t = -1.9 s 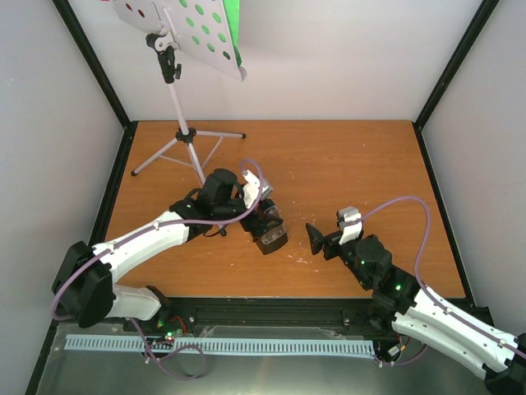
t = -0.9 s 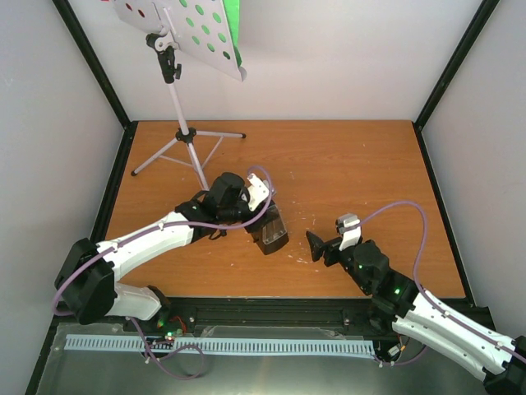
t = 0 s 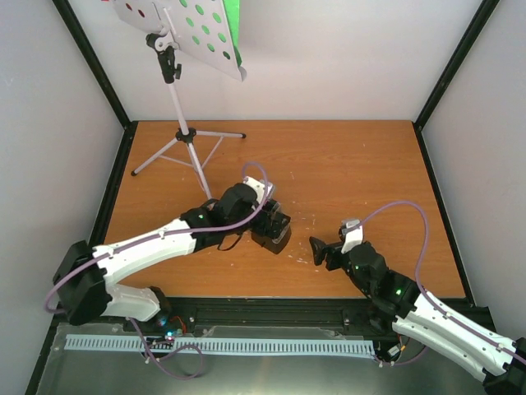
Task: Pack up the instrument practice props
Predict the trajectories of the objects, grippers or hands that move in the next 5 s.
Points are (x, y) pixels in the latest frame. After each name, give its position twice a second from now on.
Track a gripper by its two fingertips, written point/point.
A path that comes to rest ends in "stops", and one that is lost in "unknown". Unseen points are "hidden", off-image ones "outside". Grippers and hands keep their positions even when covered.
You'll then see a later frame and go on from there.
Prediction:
black metronome: (271, 227) (271, 227) (271, 227) (276, 214) (278, 211) (278, 213) (280, 226) (282, 227) (278, 215) (276, 209) (276, 209)
robot's left gripper: (263, 208)/(289, 220) (226, 175)/(251, 188) (214, 169)/(241, 187) (217, 170)/(242, 189) (257, 178)/(271, 199) (282, 187)/(288, 206) (277, 212)/(286, 234) (278, 208)/(285, 223) (268, 195)/(277, 203) (265, 191)/(275, 197) (264, 191)/(275, 196)
robot's right gripper: (311, 238)/(339, 232) (292, 255)/(319, 245) (275, 254)/(301, 244) (286, 234)/(313, 230) (302, 216)/(329, 215) (307, 225)/(331, 220) (308, 228)/(332, 224) (309, 230)/(332, 227) (301, 242)/(322, 238) (270, 242)/(296, 234) (263, 239)/(288, 230)

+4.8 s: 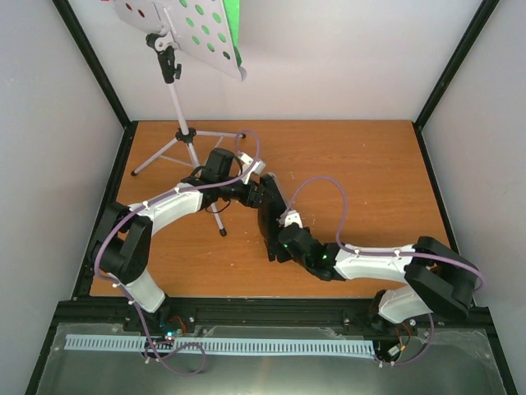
black metronome: (276, 209) (276, 207) (276, 205) (276, 205) (284, 226) (288, 236) (288, 237) (288, 240) (289, 243) (296, 230) (324, 196)
robot's left gripper: (264, 191)/(275, 197) (264, 190)/(275, 196) (264, 190)/(275, 196) (264, 188)/(274, 194) (282, 206)/(289, 219) (281, 211)/(290, 236) (222, 181)/(242, 200) (219, 185)/(240, 200) (218, 185)/(240, 199) (216, 184)/(239, 199) (213, 183)/(237, 196)
robot's right gripper: (265, 241)/(291, 232) (268, 236)/(287, 230) (267, 232)/(289, 226) (267, 232)/(287, 225) (302, 210)/(331, 202) (295, 225)/(316, 207) (275, 221)/(291, 200) (286, 240)/(300, 222) (286, 242)/(303, 225) (290, 223)/(305, 212) (321, 179)/(341, 180)

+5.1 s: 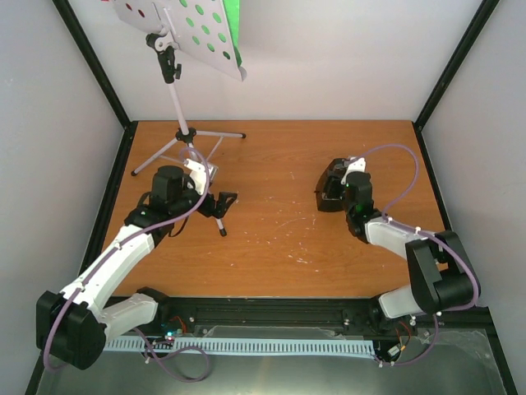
white tripod music stand: (181, 99) (181, 99) (181, 99) (180, 100) (190, 109) (213, 120) (224, 122) (225, 123) (223, 121) (226, 128) (236, 126)
green music sheet: (209, 18) (209, 18) (209, 18) (208, 20) (222, 31) (247, 49) (258, 54) (259, 54) (250, 47) (225, 72) (215, 80)
red music sheet: (130, 3) (130, 3) (130, 3) (129, 4) (144, 7) (174, 11) (188, 12) (190, 12) (190, 11) (221, 27) (258, 35)
robot's left gripper: (211, 182)/(235, 195) (186, 176)/(211, 177) (192, 174)/(209, 168) (202, 171)/(204, 171) (206, 191)/(209, 191) (226, 210)/(228, 211) (224, 205)/(238, 211) (152, 174)/(182, 173) (155, 178)/(185, 177) (147, 176)/(179, 174) (149, 175)/(180, 175)
robot's right gripper: (326, 172)/(347, 173) (339, 162)/(370, 164) (347, 190)/(377, 192) (343, 200)/(372, 200) (339, 202)/(367, 202) (316, 204)/(335, 196) (271, 184)/(283, 168) (219, 155)/(231, 138) (207, 151)/(208, 148) (208, 171)/(212, 166) (244, 152)/(250, 150)

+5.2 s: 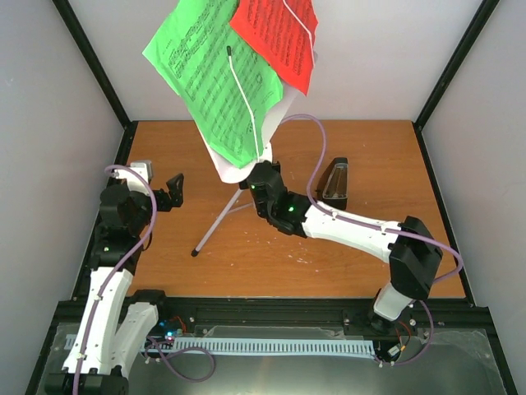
white tripod music stand: (244, 120) (245, 120) (245, 120) (245, 120) (248, 121) (250, 116) (257, 109) (255, 109) stops
green music sheet: (215, 77) (217, 77) (217, 77) (215, 78) (209, 81) (196, 71) (189, 55) (184, 54) (179, 53) stops
red music sheet: (278, 35) (278, 35) (278, 35) (280, 36) (290, 41) (302, 47) (305, 50) (301, 51) (296, 51) stops
robot's left gripper: (150, 175)/(181, 175) (152, 176)/(182, 176) (164, 177)/(190, 178) (169, 176)/(195, 180) (174, 172)/(199, 178) (162, 155)/(191, 160) (160, 154)/(189, 161) (165, 156)/(193, 163) (197, 170)/(218, 172) (219, 183)/(237, 183) (257, 203)/(277, 205)
robot's right gripper: (247, 152)/(256, 150) (258, 174)/(292, 164) (279, 205)/(301, 190) (263, 193)/(267, 186) (269, 198)/(271, 195) (273, 196)/(276, 194) (260, 189)/(264, 188) (240, 206)/(264, 197) (264, 204)/(293, 193) (295, 208)/(323, 201) (311, 217)/(338, 216)

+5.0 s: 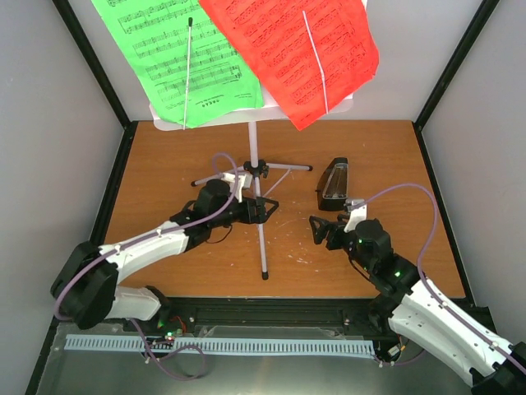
green music sheet: (178, 53) (178, 52) (178, 50) (177, 44) (183, 39) stops
red music sheet: (296, 51) (295, 52) (294, 53) (284, 56) (282, 57) stops
robot's left gripper: (257, 203)/(278, 205) (255, 188)/(273, 191) (258, 190)/(262, 191) (242, 190)/(245, 191) (244, 181)/(248, 185) (220, 160)/(244, 179) (208, 159)/(231, 174) (211, 156)/(227, 167) (209, 152)/(225, 165) (213, 150)/(227, 163) (220, 121)/(236, 130)
robot's right gripper: (311, 217)/(338, 216) (314, 216)/(342, 214) (314, 215)/(343, 214) (316, 216)/(344, 213) (323, 209)/(353, 207) (340, 176)/(371, 180) (372, 129)/(398, 136) (358, 118)/(369, 111) (349, 99)/(356, 96) (343, 95)/(346, 92) (327, 89)/(331, 85)

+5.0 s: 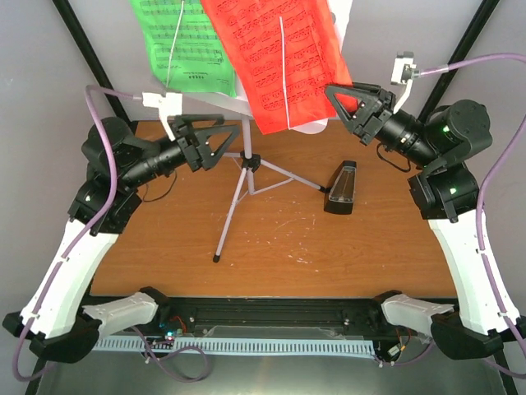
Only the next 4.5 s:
red music sheet: (279, 56) (280, 56) (281, 56) (282, 55) (298, 55) (377, 65) (386, 130) (311, 231) (297, 252) (289, 243)
robot's left gripper: (223, 118)/(238, 128) (259, 80)/(270, 87) (274, 69)/(283, 74) (284, 71)/(287, 73) (288, 71)/(288, 72) (285, 70)/(287, 72) (274, 95)/(284, 110) (263, 193)/(271, 204) (238, 202)/(254, 206) (229, 194)/(247, 196)
robot's right gripper: (327, 89)/(330, 84) (322, 85)/(323, 84) (323, 83)/(324, 83) (324, 83)/(325, 83) (329, 81)/(329, 81) (401, 94)/(402, 94) (413, 174)/(414, 174) (330, 260)/(330, 261) (324, 267)/(324, 267) (316, 252)/(317, 252)

